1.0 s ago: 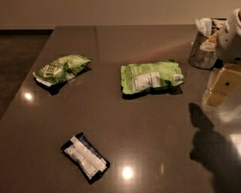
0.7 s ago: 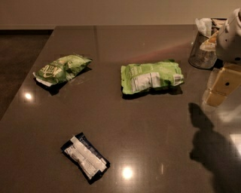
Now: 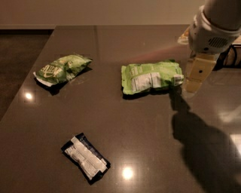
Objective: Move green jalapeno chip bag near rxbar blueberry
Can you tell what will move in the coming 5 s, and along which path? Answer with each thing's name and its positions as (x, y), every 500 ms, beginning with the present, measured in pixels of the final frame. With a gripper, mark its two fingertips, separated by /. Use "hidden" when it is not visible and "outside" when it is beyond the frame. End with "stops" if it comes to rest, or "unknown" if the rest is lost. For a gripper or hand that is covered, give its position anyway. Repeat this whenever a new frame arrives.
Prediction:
dark green jalapeno chip bag: (62, 70) (62, 70) (62, 70) (62, 70) (62, 70) (62, 70) (62, 70) (63, 75) (66, 79) (78, 81) (96, 93)
robot gripper: (188, 95)/(179, 41) (165, 85)/(154, 38) (142, 77)/(130, 35) (121, 76)/(109, 39) (102, 77)/(90, 43) (87, 78)/(74, 48) (78, 80)/(65, 54) (75, 77)/(71, 66) (77, 75)/(74, 66) (91, 76)/(89, 67) (111, 87)/(109, 77)

